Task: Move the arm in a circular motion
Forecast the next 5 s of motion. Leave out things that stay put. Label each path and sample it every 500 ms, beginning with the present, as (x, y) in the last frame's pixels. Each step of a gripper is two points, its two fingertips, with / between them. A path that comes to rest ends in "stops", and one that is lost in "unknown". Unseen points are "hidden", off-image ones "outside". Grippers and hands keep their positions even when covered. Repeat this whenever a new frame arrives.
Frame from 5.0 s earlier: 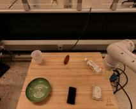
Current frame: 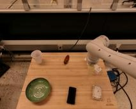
robot's right gripper: (89, 74)/(87, 59) (89, 74)/(87, 59) (88, 74)/(87, 59) (88, 74)/(87, 59) (87, 73)/(87, 59) (87, 73)/(87, 59) (87, 73)/(87, 59) (86, 73)/(87, 59) stops

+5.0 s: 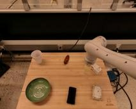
robot's right gripper: (85, 74)/(87, 60) (85, 73)/(87, 60) (85, 73)/(87, 60) (85, 74)/(87, 60) (85, 73)/(87, 60) (84, 74)/(87, 60) (84, 74)/(87, 60) (84, 73)/(87, 60) (75, 69)/(77, 56) (65, 67)/(66, 53) (59, 73)/(57, 58)

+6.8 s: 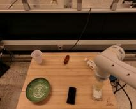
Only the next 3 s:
robot's right gripper: (97, 89)/(96, 71) (99, 78)/(100, 64) (93, 68)/(95, 56) (84, 64)/(86, 52) (72, 61)/(73, 49) (66, 64)/(66, 51) (60, 75)/(56, 60)

